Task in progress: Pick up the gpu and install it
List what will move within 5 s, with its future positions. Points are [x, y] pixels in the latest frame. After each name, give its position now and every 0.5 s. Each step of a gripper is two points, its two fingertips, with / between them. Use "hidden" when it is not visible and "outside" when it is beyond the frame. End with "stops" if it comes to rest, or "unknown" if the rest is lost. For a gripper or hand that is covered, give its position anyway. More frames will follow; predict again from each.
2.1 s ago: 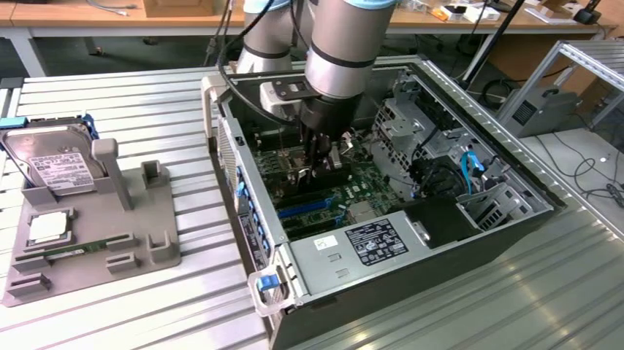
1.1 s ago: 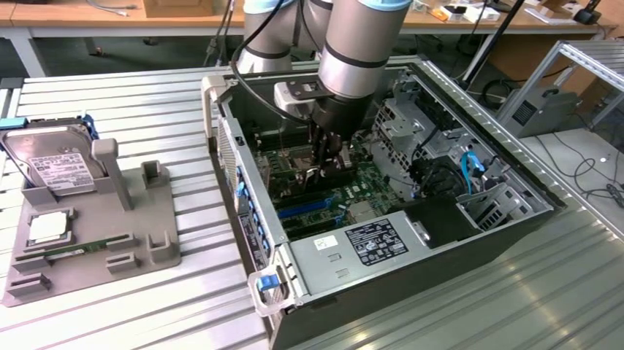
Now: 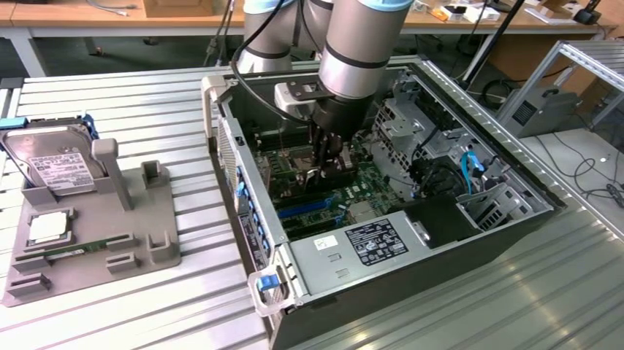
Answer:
black graphics card: [330, 178] [331, 180] [331, 182] [331, 183] [330, 183] [330, 184] [328, 186] [327, 188] stops
gripper: [317, 172]/[320, 180] [317, 173]/[320, 180] [318, 176]/[322, 184] [317, 177]/[321, 185] [317, 177]/[321, 185] [316, 177]/[320, 185] [314, 179]/[318, 187] [315, 183]/[319, 191] stops

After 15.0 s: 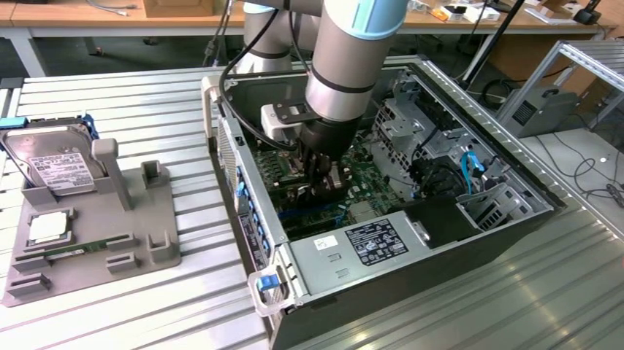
gripper: [307, 187]/[310, 195] [307, 187]/[310, 195] [308, 190]/[311, 198] [309, 193]/[313, 201] [309, 194]/[313, 201] [309, 193]/[313, 202] [307, 188]/[315, 206] [310, 179]/[318, 196] [313, 167]/[322, 184] [316, 154]/[326, 171] [320, 151]/[325, 159]

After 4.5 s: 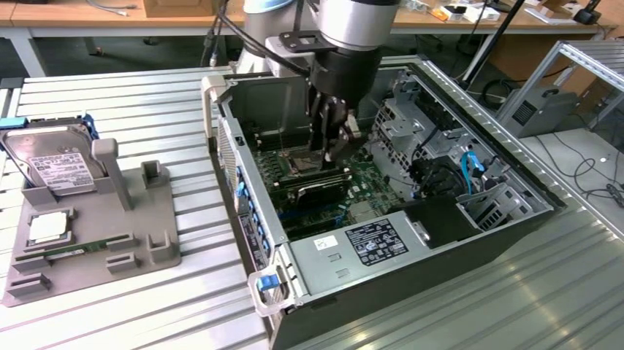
gripper: [316, 154]/[326, 171] [320, 151]/[325, 159] [324, 153]/[324, 153] [336, 151]/[336, 151] [336, 151]/[336, 151] [333, 152]/[333, 152] [310, 166]/[310, 166] [308, 173]/[308, 173] [306, 179]/[306, 179] [302, 184]/[302, 184] [297, 186]/[297, 186]

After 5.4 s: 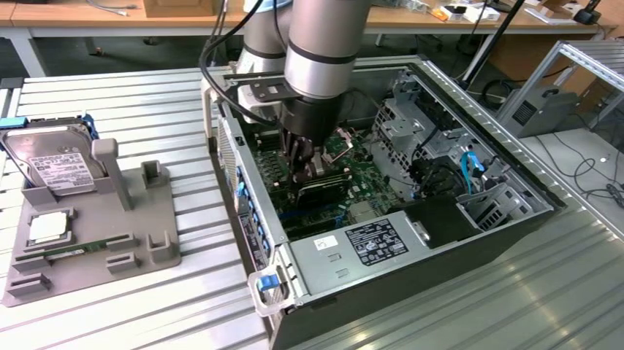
gripper: [295, 187]/[295, 187] [293, 189]/[294, 189] [291, 190]/[292, 190] [290, 191]/[290, 192] [286, 192]/[286, 192] [286, 188]/[286, 188] [286, 182]/[286, 182] [284, 184]/[285, 184] [284, 186]/[284, 187] [282, 189]/[283, 190] [282, 192]/[283, 192]

